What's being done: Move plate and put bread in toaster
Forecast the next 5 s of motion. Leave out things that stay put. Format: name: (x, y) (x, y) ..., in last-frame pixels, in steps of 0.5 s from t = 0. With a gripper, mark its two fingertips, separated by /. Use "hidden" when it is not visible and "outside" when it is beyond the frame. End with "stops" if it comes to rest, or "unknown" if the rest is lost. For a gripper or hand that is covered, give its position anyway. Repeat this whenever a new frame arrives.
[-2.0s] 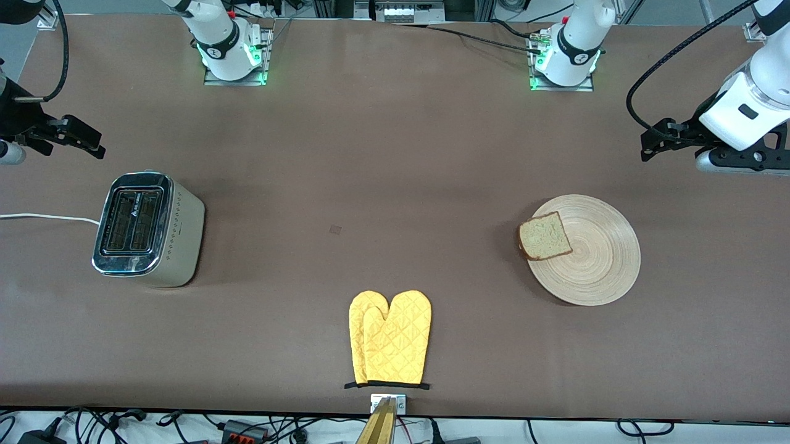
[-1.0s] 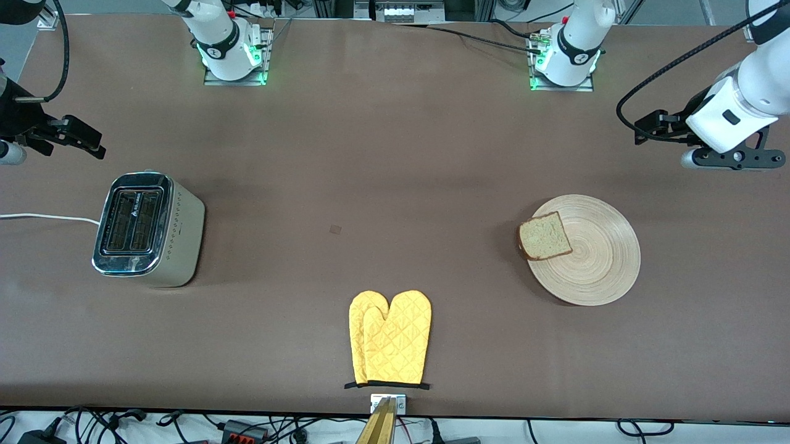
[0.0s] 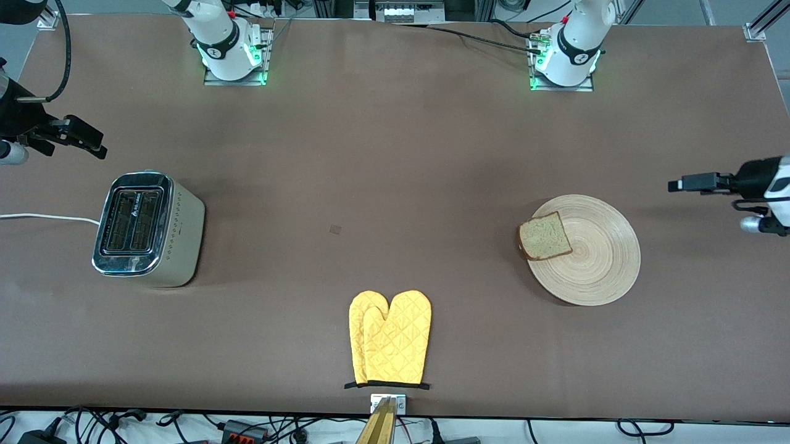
round wooden plate: (584, 249) (584, 249) (584, 249) (584, 249) (584, 249) (584, 249) (564, 243) (544, 237) (479, 244) (432, 239) (398, 228)
slice of bread: (544, 236) (544, 236) (544, 236) (544, 236) (544, 236) (544, 236) (526, 227) (506, 219) (438, 228) (391, 225) (357, 216)
robot's left gripper: (668, 186)/(699, 189) (667, 211)/(673, 220) (651, 238)/(652, 247) (636, 250)/(636, 258) (624, 252)/(625, 258) (619, 249)/(619, 251) (619, 246)/(619, 247) (592, 239)/(591, 240) (521, 250)/(521, 251) (458, 237)/(459, 238) (438, 224)/(439, 224)
robot's right gripper: (54, 152)/(102, 155) (55, 152)/(103, 155) (55, 153)/(103, 156) (56, 154)/(103, 157) (61, 157)/(108, 160) (70, 160)/(116, 162) (65, 151)/(111, 153) (61, 154)/(107, 157) (62, 152)/(108, 154) (67, 154)/(113, 155) (77, 159)/(122, 161)

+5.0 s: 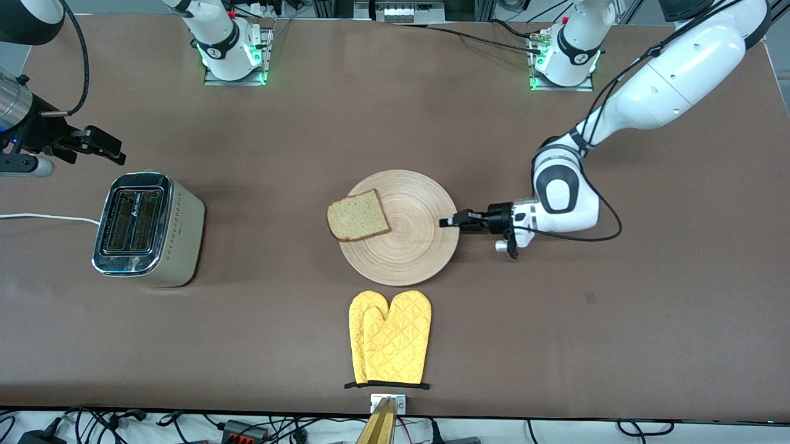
robot's left gripper: (439, 224)/(440, 225) (432, 224)/(433, 225) (428, 225)/(431, 228) (439, 229)/(449, 238) (481, 236)/(490, 250) (514, 236)/(525, 251) (554, 229)/(572, 247) (598, 226)/(624, 244) (626, 209)/(668, 223) (648, 190)/(698, 202) (644, 185)/(693, 193)
robot's right gripper: (77, 159)/(121, 161) (84, 163)/(129, 164) (87, 164)/(131, 165) (89, 164)/(133, 165) (157, 179)/(199, 177) (238, 205)/(274, 201) (284, 221)/(312, 219) (309, 224)/(335, 222) (316, 224)/(339, 222) (320, 224)/(336, 223) (325, 224)/(332, 224)

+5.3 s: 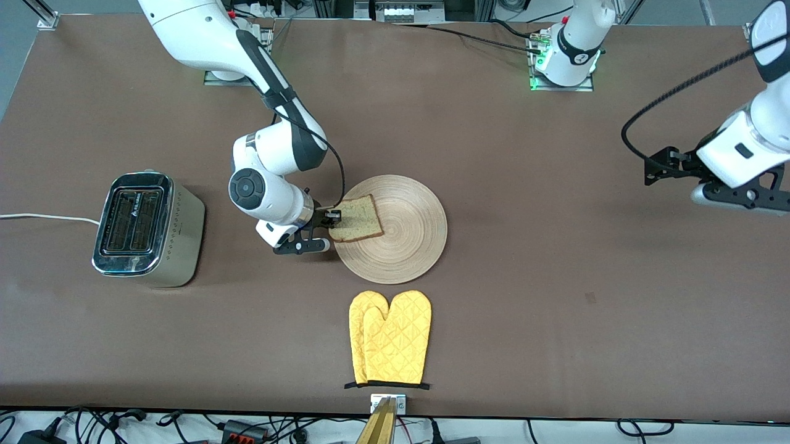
slice of bread: (354, 220) (329, 220) (304, 220) (223, 224) (142, 222) hidden hidden hidden hidden hidden hidden
robot's left gripper: (647, 181)/(697, 187) (645, 162)/(694, 162) stops
robot's right gripper: (328, 225)/(330, 225) (330, 230)/(332, 229) (296, 223)/(299, 223) (194, 231)/(198, 231) (100, 223)/(105, 222) (72, 212)/(77, 212) (77, 217)/(81, 217) (90, 219)/(94, 219) (95, 223)/(99, 223) (97, 229)/(101, 228) (102, 230)/(106, 229)

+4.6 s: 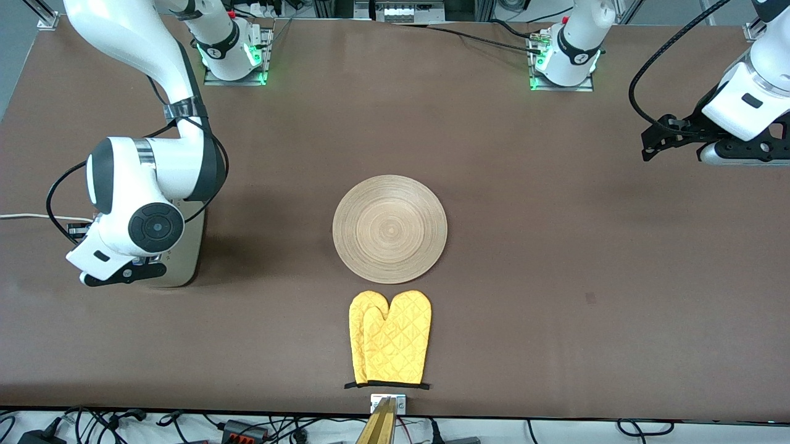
robot's right gripper: (99, 228)/(103, 228) (103, 231)/(107, 231) (92, 232)/(123, 232) (84, 220)/(137, 223) (97, 203)/(147, 209) (74, 203)/(123, 210) (61, 206)/(109, 211) (53, 201)/(100, 205) (61, 177)/(107, 180) (60, 158)/(106, 160) (62, 159)/(108, 160)

